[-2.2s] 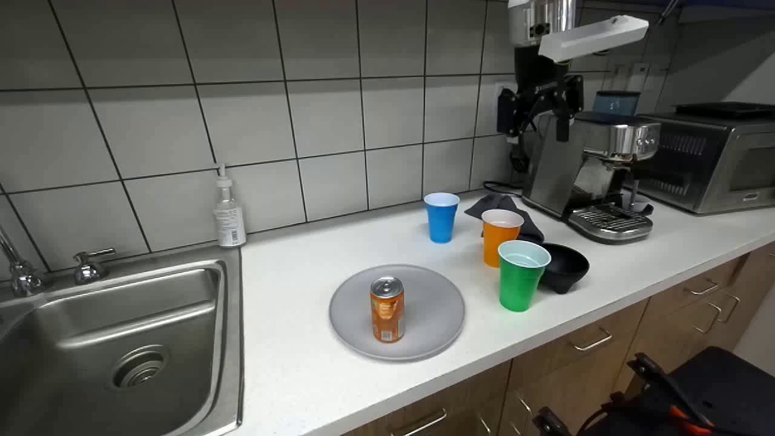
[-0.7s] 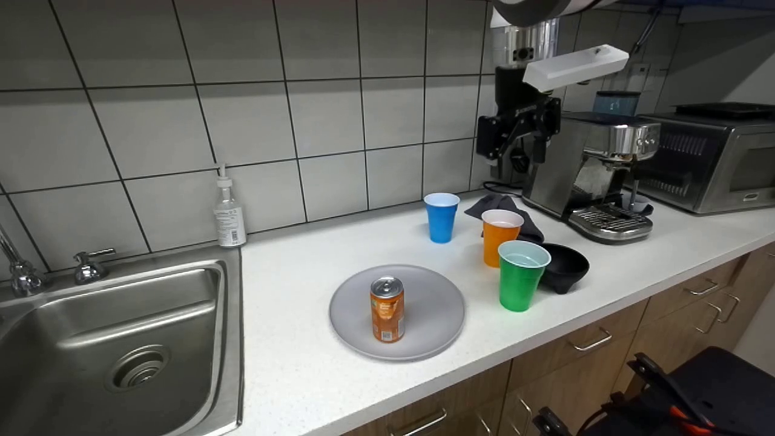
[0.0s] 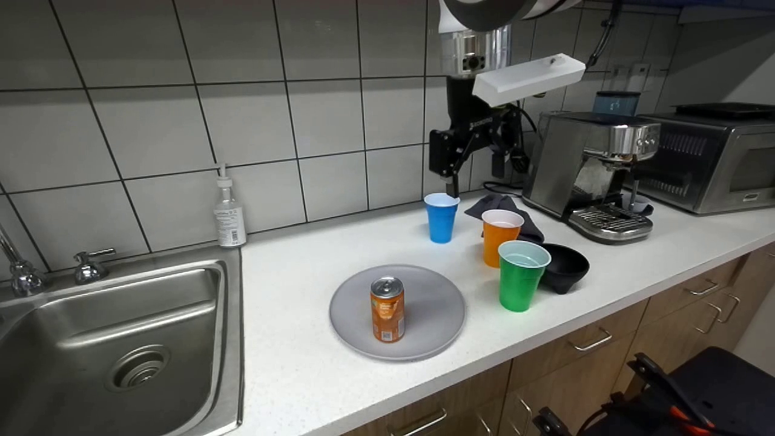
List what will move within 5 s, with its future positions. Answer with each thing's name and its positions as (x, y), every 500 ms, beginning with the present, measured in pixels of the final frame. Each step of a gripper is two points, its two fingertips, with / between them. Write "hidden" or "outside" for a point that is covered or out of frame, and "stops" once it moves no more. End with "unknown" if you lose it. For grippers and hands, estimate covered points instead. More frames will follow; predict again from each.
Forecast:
gripper: (495, 176)/(456, 195) (466, 193)/(422, 214) (445, 225)/(396, 245) (435, 251)/(385, 271) (422, 263)/(372, 282) (410, 269)/(360, 286) (408, 276)/(360, 291) (407, 283)/(359, 298) (409, 283)/(361, 298) (409, 286)/(361, 300) (404, 295)/(370, 305)

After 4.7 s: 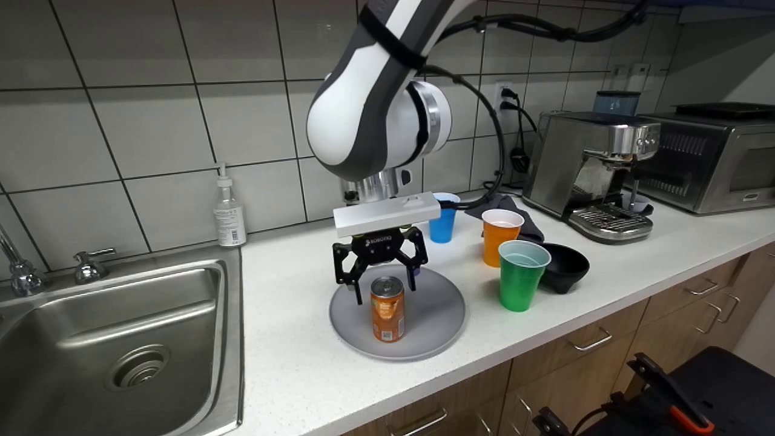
orange soda can: (387, 309) (385, 310) (379, 309) (357, 307) (333, 317) (316, 335) (309, 347) (302, 361) stops
gripper: (410, 288)/(362, 301) (403, 296)/(370, 305) (397, 295)/(363, 303) (378, 288)/(343, 297) (353, 300)/(315, 312) (335, 320)/(295, 333) (329, 328)/(289, 342) (332, 319)/(273, 339) (327, 311)/(266, 330) (331, 283)/(271, 298) (360, 258)/(303, 270)

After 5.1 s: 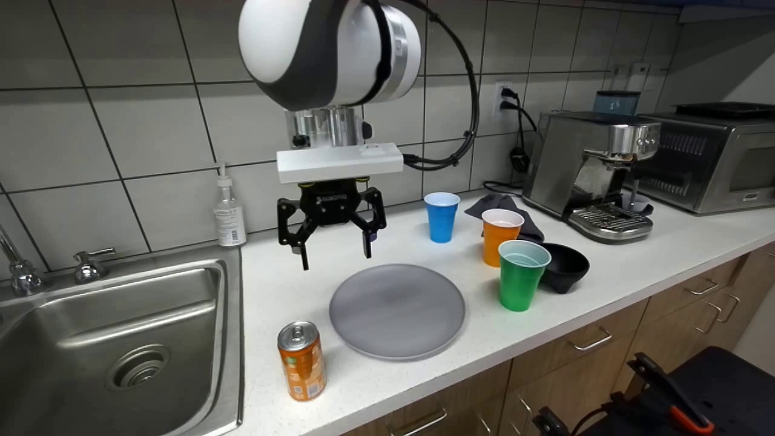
gripper: (365, 255)/(309, 267) (402, 234)/(352, 244) (431, 217)/(387, 225) (433, 215)/(391, 223) (433, 216)/(391, 224) (437, 215)/(392, 224) (446, 207)/(404, 216) (448, 201)/(410, 210) (438, 199)/(404, 208) (427, 196)/(396, 205) (426, 196)/(396, 205)

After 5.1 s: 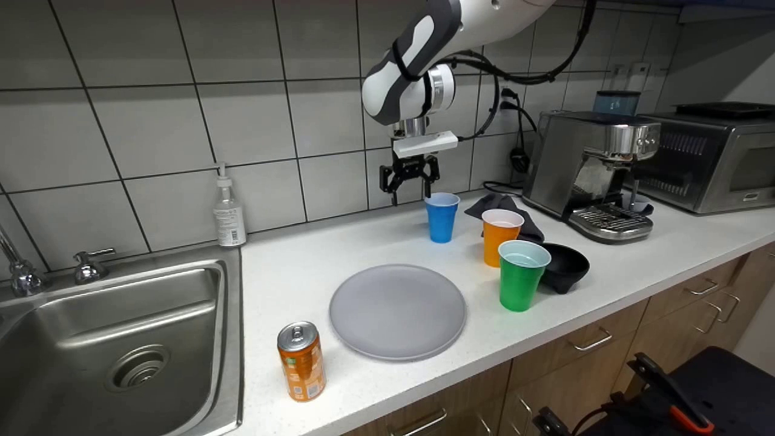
blue plastic cup: (441, 217) (441, 217) (441, 217) (441, 217) (440, 217) (438, 215) (433, 212) (419, 210) (408, 217) (404, 224) (398, 228)
gripper: (427, 197)/(397, 206) (431, 201)/(402, 210) (435, 205)/(407, 213) (435, 204)/(406, 212) (428, 206)/(414, 210) (422, 206)/(421, 207) (420, 203)/(419, 203) (405, 197)/(404, 198) (393, 204)/(391, 205) (388, 210)/(386, 211) (382, 213)/(380, 214)

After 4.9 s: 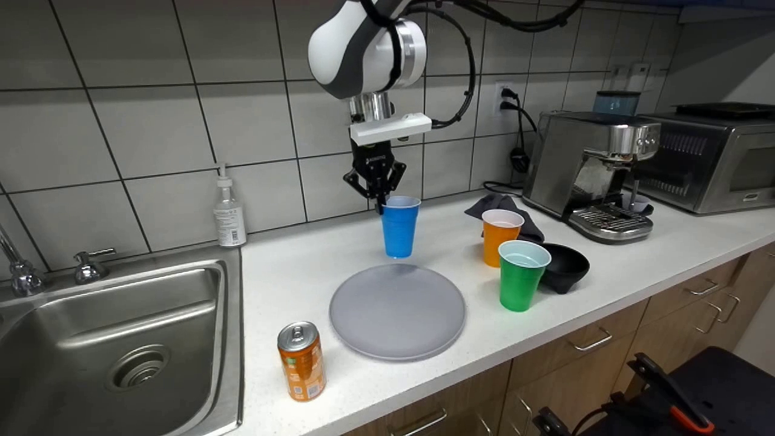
blue plastic cup: (400, 226) (390, 234) (381, 247) (372, 261) (363, 273) (361, 274) stops
gripper: (383, 212)/(381, 213) (373, 221)/(371, 222) (359, 237)/(356, 238) (349, 250)/(346, 251) (343, 261)/(341, 262) (350, 258)/(331, 268) (353, 238)/(314, 258) (365, 224)/(326, 242) (399, 214)/(361, 230) (431, 208)/(394, 222) (456, 205)/(419, 216)

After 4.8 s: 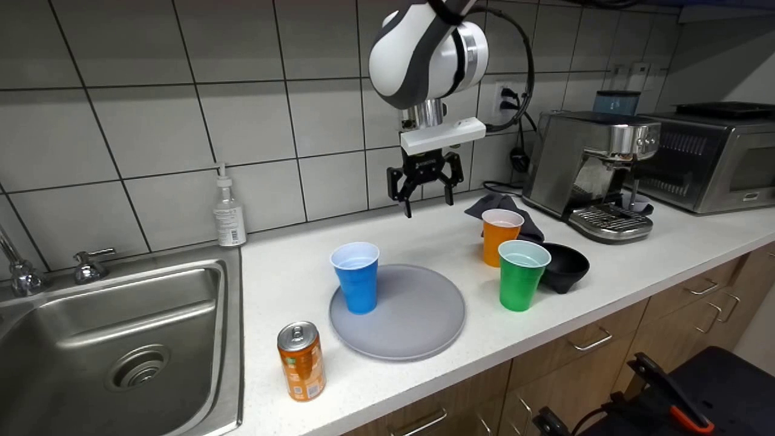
orange plastic cup: (500, 237) (500, 237) (500, 237) (500, 237) (500, 237) (500, 237) (498, 237) (493, 235) (489, 233) (482, 229) (468, 231)
gripper: (447, 204)/(411, 217) (464, 206)/(428, 217) (474, 207)/(438, 216) (482, 212)/(445, 219) (489, 215)/(452, 220) (492, 219)/(455, 222) (485, 224)/(458, 226) (474, 226)/(469, 226) (475, 219)/(474, 219) (467, 215)/(465, 215) (452, 216)/(449, 216)

